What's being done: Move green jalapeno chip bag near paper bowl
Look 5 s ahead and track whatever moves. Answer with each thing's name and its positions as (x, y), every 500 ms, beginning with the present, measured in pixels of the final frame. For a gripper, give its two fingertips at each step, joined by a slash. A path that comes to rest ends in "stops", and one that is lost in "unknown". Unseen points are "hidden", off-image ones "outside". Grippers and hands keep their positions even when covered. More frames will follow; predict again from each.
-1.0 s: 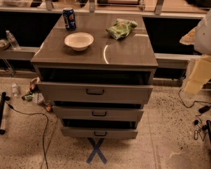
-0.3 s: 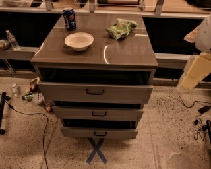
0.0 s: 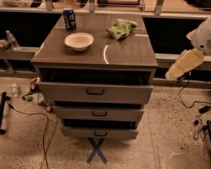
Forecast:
green jalapeno chip bag: (121, 29) (121, 29) (121, 29) (121, 29) (121, 29) (121, 29) (121, 29) (121, 29) (121, 29) (116, 29) (113, 30)
robot gripper: (168, 77)/(188, 36) (153, 63)/(180, 35) (140, 54)/(167, 36) (135, 49)/(162, 33) (128, 45)/(153, 32) (121, 38)/(145, 28) (115, 32)/(138, 25) (111, 28)/(131, 23) (109, 30)/(127, 24) (114, 31)/(121, 26) (115, 32)/(118, 28)

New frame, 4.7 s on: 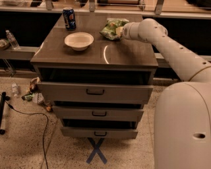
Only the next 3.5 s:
green jalapeno chip bag: (114, 29) (113, 31) (108, 32) (101, 33) (98, 36) (98, 39) stops
white paper bowl: (79, 41) (79, 41) (77, 41) (74, 41) (72, 41) stops
robot gripper: (115, 31)/(119, 27) (115, 32)/(118, 28) (110, 32)/(113, 29) (103, 33)/(106, 29) (98, 34)/(107, 29) (92, 34)/(111, 28) (99, 33)/(121, 27) (107, 32)/(130, 26)

